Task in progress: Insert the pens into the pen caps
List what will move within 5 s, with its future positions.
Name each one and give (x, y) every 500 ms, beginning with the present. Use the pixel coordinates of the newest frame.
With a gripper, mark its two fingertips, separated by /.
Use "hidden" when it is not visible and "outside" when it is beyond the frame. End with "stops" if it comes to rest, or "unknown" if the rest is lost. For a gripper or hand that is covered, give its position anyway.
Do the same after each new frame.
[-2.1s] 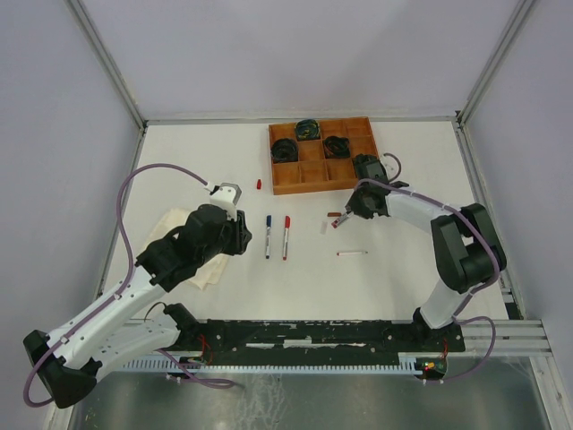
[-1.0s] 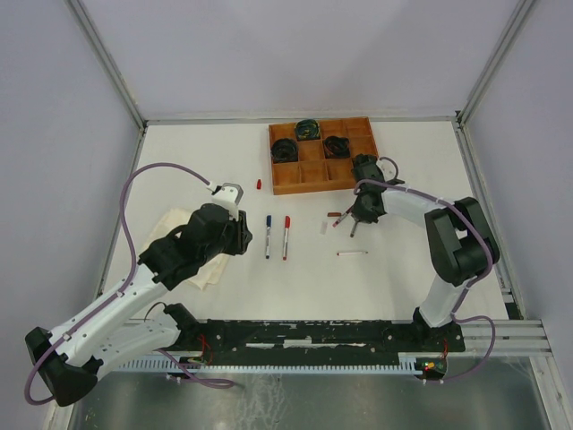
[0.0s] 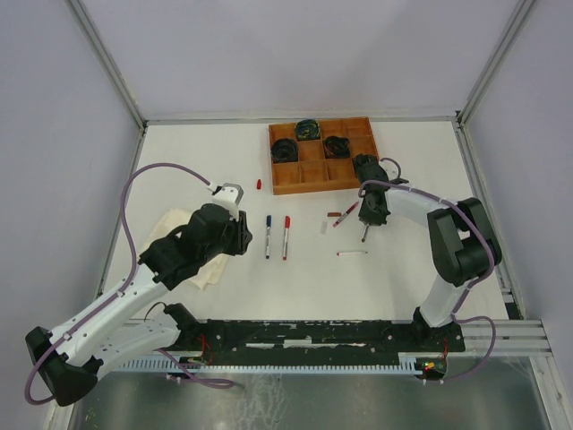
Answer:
white pen with brown tip: (369, 220) (374, 225) (355, 222) (321, 222) (301, 223) (287, 222) (280, 222) (271, 224) (260, 228) (251, 230) (247, 230)
robot's left gripper: (241, 233)/(250, 235) (242, 234)/(250, 236) (258, 233)/(266, 236) (274, 231)/(283, 235) (278, 231)/(288, 235) (282, 233)/(286, 234) (282, 234)/(283, 235) (272, 232)/(273, 233) (260, 238)/(262, 239) (251, 241)/(253, 242) (247, 241)/(249, 242)
robot's right gripper: (368, 222)/(372, 223) (374, 227)/(374, 227) (359, 217)/(360, 218) (320, 223)/(320, 223) (292, 221)/(292, 221) (280, 222)/(280, 222) (279, 223)/(281, 223) (302, 221)/(315, 218) (326, 216)/(340, 208) (327, 219)/(337, 209) (332, 221)/(341, 212)

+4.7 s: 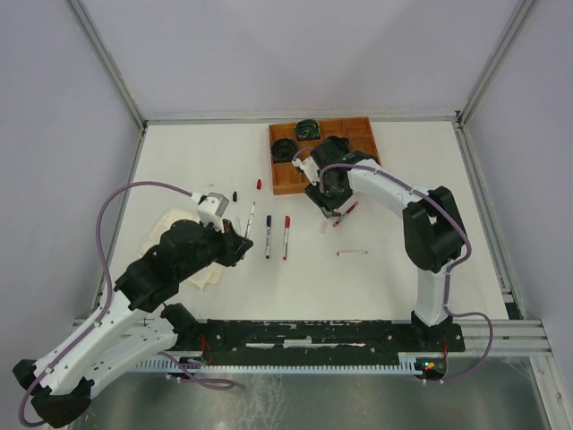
brown pen cap: (334, 214) (334, 214) (334, 214) (334, 214) (334, 214) (333, 213) (334, 210) (330, 216) (319, 268) (317, 275) (318, 275)
robot's right gripper: (328, 216)/(338, 206) (332, 221)/(341, 213) (331, 220)/(339, 211) (332, 220)/(338, 214) (329, 219)/(337, 211) (328, 215)/(334, 209) (333, 209)/(335, 207) (331, 212)/(332, 211) (318, 264)/(319, 263) (317, 271)/(319, 270) (315, 271)/(320, 270)

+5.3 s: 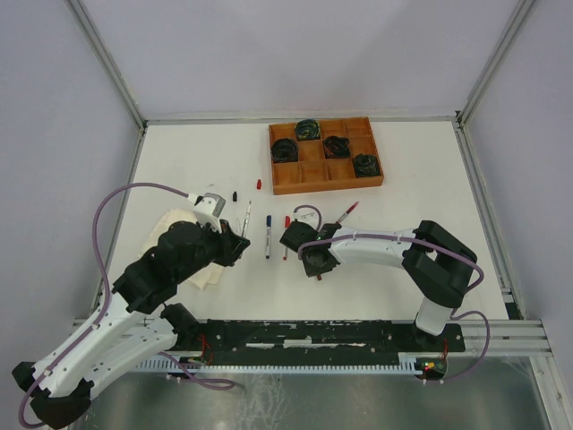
white pen with brown tip: (245, 230) (245, 230) (245, 230) (246, 229) (256, 231) (273, 236) (287, 245) stops
brown pen cap: (318, 275) (319, 275) (317, 275) (321, 272) (309, 246) (307, 223) (309, 209) (310, 206) (307, 208) (305, 209) (303, 211)
robot's left gripper: (246, 240)/(248, 240) (246, 240)/(248, 240) (246, 240)/(248, 240) (247, 240)/(249, 240) (258, 241)/(260, 242) (271, 240)/(273, 241) (288, 256)/(289, 257) stops
robot's right gripper: (315, 272)/(320, 270) (315, 272)/(320, 270) (316, 272)/(319, 272) (320, 270)/(322, 270) (308, 244)/(310, 244) (302, 217)/(304, 217) (309, 207)/(310, 207) (309, 204)/(310, 204) (306, 206)/(307, 206) stops

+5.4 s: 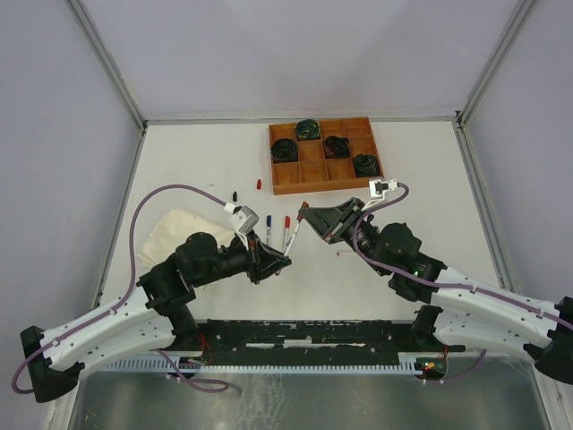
white pen with brown tip: (289, 245) (289, 245) (288, 245) (287, 245) (285, 242) (281, 236) (282, 238) (285, 242) stops
brown pen cap: (302, 212) (301, 213) (299, 216) (298, 218) (293, 217) (288, 210) (289, 211) (293, 216) stops
robot's left gripper: (289, 258)/(291, 260) (289, 258)/(290, 259) (288, 256)/(289, 258) (287, 255)/(288, 256) (287, 250)/(288, 251) (285, 245)/(287, 246) (284, 244)/(285, 245) (289, 250)/(290, 252) (290, 252)/(292, 253) (290, 247)/(291, 248) (291, 244)/(292, 246)
robot's right gripper: (301, 209)/(302, 210) (300, 212)/(301, 212) (298, 214)/(299, 214) (298, 215)/(299, 215) (291, 216)/(292, 216) (290, 225)/(295, 225) (301, 218)/(310, 216) (292, 202)/(303, 200) (291, 206)/(294, 205) stops

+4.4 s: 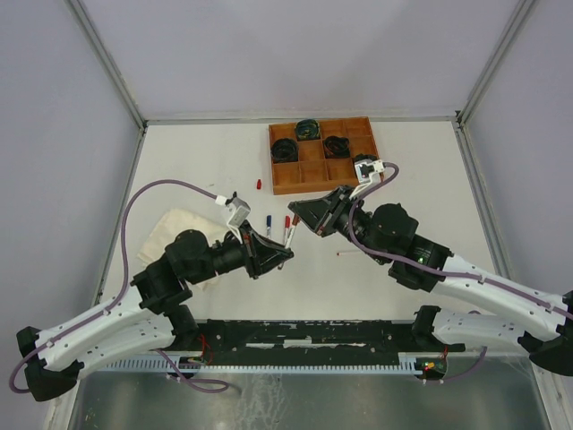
white pen with brown tip: (287, 244) (287, 240) (288, 253) (284, 268) (280, 281) (283, 276) (283, 260) (274, 241) (281, 253) (294, 246) (304, 233)
brown pen cap: (295, 218) (297, 214) (295, 227) (292, 244) (288, 256) (290, 251) (291, 236) (277, 216) (285, 231) (301, 223) (313, 208)
robot's left gripper: (291, 249)/(292, 250) (291, 243)/(292, 244) (292, 254)/(293, 255) (290, 267)/(291, 268) (283, 282)/(284, 283) (288, 273)/(289, 274) (292, 254)/(293, 255) (282, 241)/(283, 243) (292, 259)/(292, 262) (300, 244)/(300, 246) (308, 234)/(310, 235)
robot's right gripper: (291, 204)/(292, 204) (291, 201)/(292, 200) (288, 214)/(290, 214) (287, 230)/(289, 230) (281, 250)/(283, 250) (285, 242)/(287, 241) (286, 238)/(293, 235) (287, 256)/(298, 248) (309, 260)/(324, 252) (339, 250)/(355, 251) (349, 256)/(367, 257)

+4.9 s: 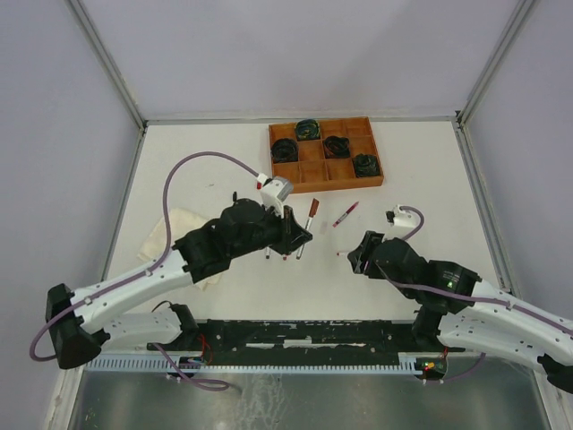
brown pen cap: (313, 208) hidden hidden hidden hidden (304, 219) stops
robot's left gripper: (309, 234)/(310, 235) (302, 243)/(304, 243) (299, 241)/(301, 242) (298, 238)/(300, 238) (292, 240)/(299, 240) (291, 221)/(299, 221) (262, 220)/(269, 220) (241, 226)/(247, 227) stops
robot's right gripper: (349, 255)/(366, 256) (348, 261)/(365, 262) (345, 265)/(362, 266) (344, 266)/(361, 267) (343, 267)/(361, 268) (340, 257)/(359, 256) (344, 234)/(362, 236) (346, 222)/(362, 226) (340, 205)/(353, 209) (343, 208)/(353, 211) (348, 207)/(356, 209)

